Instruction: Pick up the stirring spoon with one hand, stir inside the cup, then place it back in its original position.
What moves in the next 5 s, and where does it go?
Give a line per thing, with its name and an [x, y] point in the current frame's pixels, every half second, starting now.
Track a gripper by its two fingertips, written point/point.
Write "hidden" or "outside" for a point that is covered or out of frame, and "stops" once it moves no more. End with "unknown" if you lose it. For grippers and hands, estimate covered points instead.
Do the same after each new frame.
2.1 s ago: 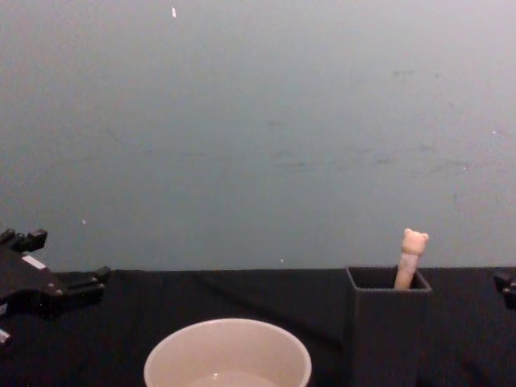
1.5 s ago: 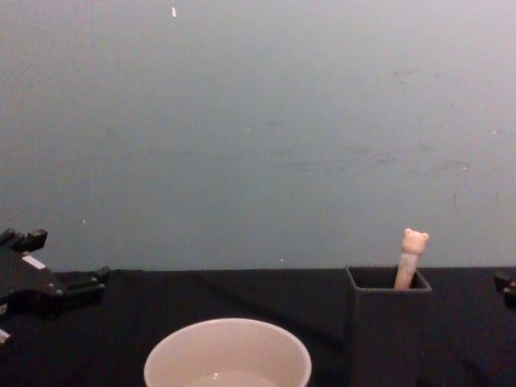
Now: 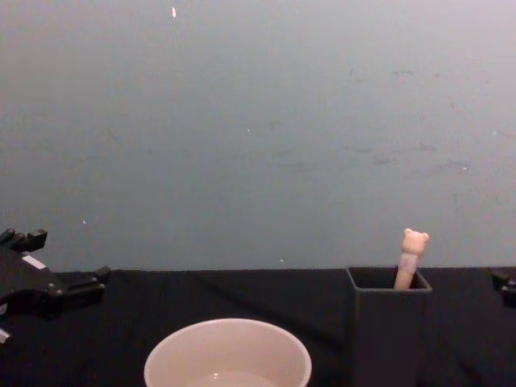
spoon with pink bear handle: [397, 311] [397, 311] [397, 311] [397, 311] [397, 311] [397, 311] [396, 311] [396, 311] [396, 300] [400, 242] [389, 197]
robot's right gripper: [503, 280]/outside [478, 255]/outside [443, 255]/[477, 236] [399, 254]/[430, 235] [378, 253]/[409, 233] [379, 253]/[411, 233] [382, 249]/[406, 235] [392, 245]/[401, 239] [394, 244]/[401, 240] [396, 182]/[403, 177] [416, 91]/[423, 85]

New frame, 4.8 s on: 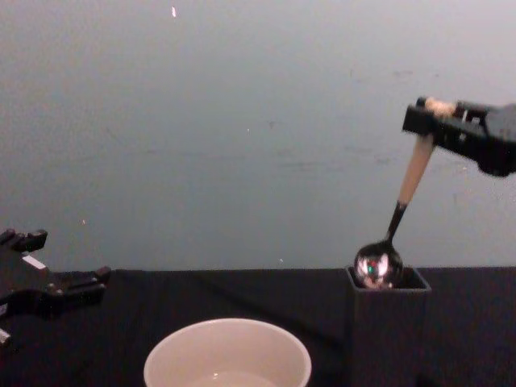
spoon with pink bear handle: [406, 196] [356, 199] [307, 202] [264, 246] [242, 294] [240, 311] [261, 315] [260, 328] [244, 330] [253, 314] [268, 324]
robot's right gripper: [410, 123]/[417, 117] [392, 73]/[400, 66] [312, 110]/[321, 102] [261, 168]/[270, 158] [229, 223]/[238, 212] [225, 247]/[235, 235] [246, 240]/[255, 228] [257, 261]/[265, 247] [219, 262]/[229, 249] [239, 244]/[248, 233] [263, 255]/[272, 243]

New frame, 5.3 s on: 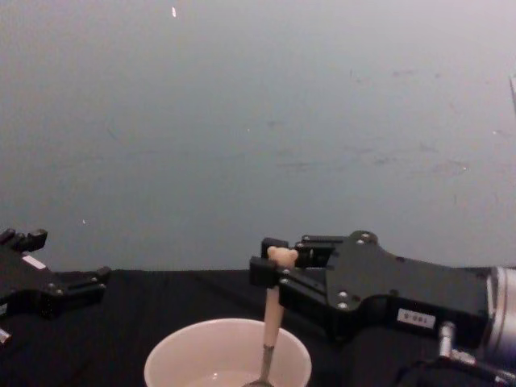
spoon with pink bear handle: [270, 337] [244, 331] [250, 314] [273, 315] [267, 340] [254, 326] [252, 310] [268, 313] [266, 329] [234, 326] [238, 310]
robot's right gripper: [260, 265]/[268, 252] [222, 264]/[232, 251] [237, 245]/[246, 234] [259, 243]/[269, 232] [261, 267]/[270, 253] [225, 254]/[235, 242] [240, 241]/[250, 230] [260, 241]/[270, 231] [263, 257]/[273, 246] [215, 257]/[226, 245] [224, 237]/[235, 227]

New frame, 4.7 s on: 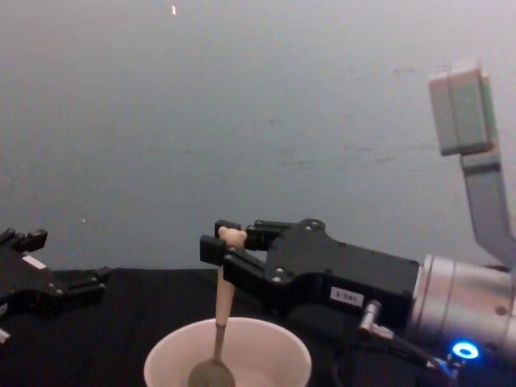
spoon with pink bear handle: [223, 318] [249, 305] [265, 256] [292, 196] [366, 152] [414, 167] [405, 211] [396, 254] [390, 289] [393, 292] [397, 298]
robot's right gripper: [209, 246]/[219, 235] [236, 237]/[247, 227] [246, 223]/[256, 213] [286, 115]/[296, 108] [372, 65]/[381, 59] [423, 79]/[432, 72] [411, 134]/[419, 127] [387, 195]/[395, 188] [381, 218]/[390, 213] [380, 221]/[389, 216] [372, 224]/[392, 211]

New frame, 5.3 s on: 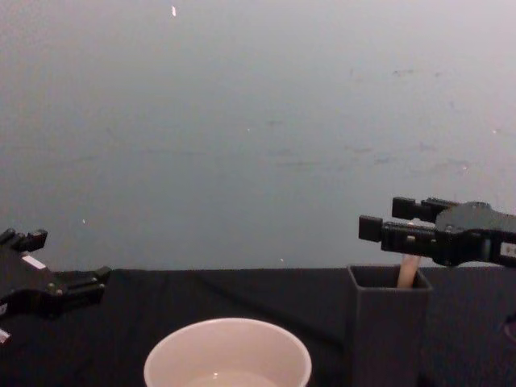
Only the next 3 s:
robot's right gripper: [366, 227]/[397, 208] [364, 220]/[403, 197] [421, 138]/[473, 124] [435, 254]/[489, 238] [432, 263]/[486, 247] stops

